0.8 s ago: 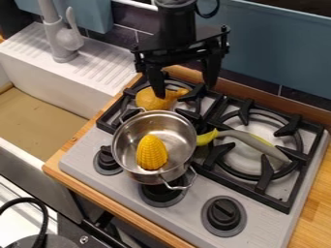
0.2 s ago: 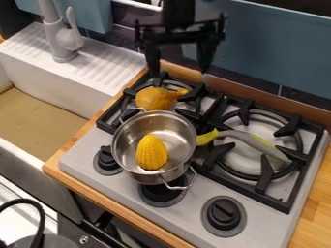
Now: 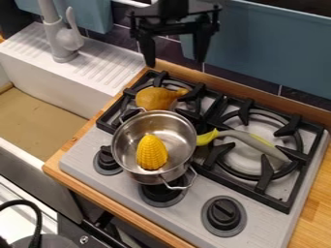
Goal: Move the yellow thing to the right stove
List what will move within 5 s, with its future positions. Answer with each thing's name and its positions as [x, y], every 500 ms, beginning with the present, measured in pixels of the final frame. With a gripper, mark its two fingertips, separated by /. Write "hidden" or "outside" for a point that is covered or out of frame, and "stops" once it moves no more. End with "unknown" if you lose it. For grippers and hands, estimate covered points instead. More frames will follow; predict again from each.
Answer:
yellow toy chicken drumstick: [158, 98] [158, 98] [158, 98] [158, 98] [158, 98] [158, 98] [158, 100] [162, 98] [181, 87] [191, 74] [223, 97]
black robot gripper: [151, 66]/[200, 61] [125, 63]/[169, 62] [125, 73]/[166, 69] [119, 86]/[160, 75] [128, 99]/[167, 86] [133, 108]/[172, 97] [136, 117]/[178, 108] [142, 115]/[180, 106] [163, 109]/[201, 97] [176, 98]/[214, 82] [212, 123]/[245, 102]

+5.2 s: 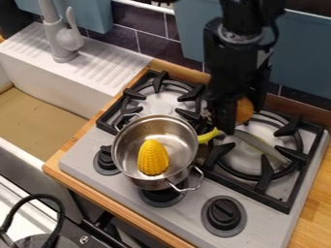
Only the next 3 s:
yellow toy chicken drumstick: [236, 107] [238, 112] [239, 117] [241, 126] [241, 148] stops
black robot gripper: [227, 133]/[257, 110] [228, 138]/[259, 117] [230, 143]/[261, 123] [231, 147]/[264, 128] [228, 145]/[266, 128] [227, 137]/[263, 120] [221, 118]/[260, 104]

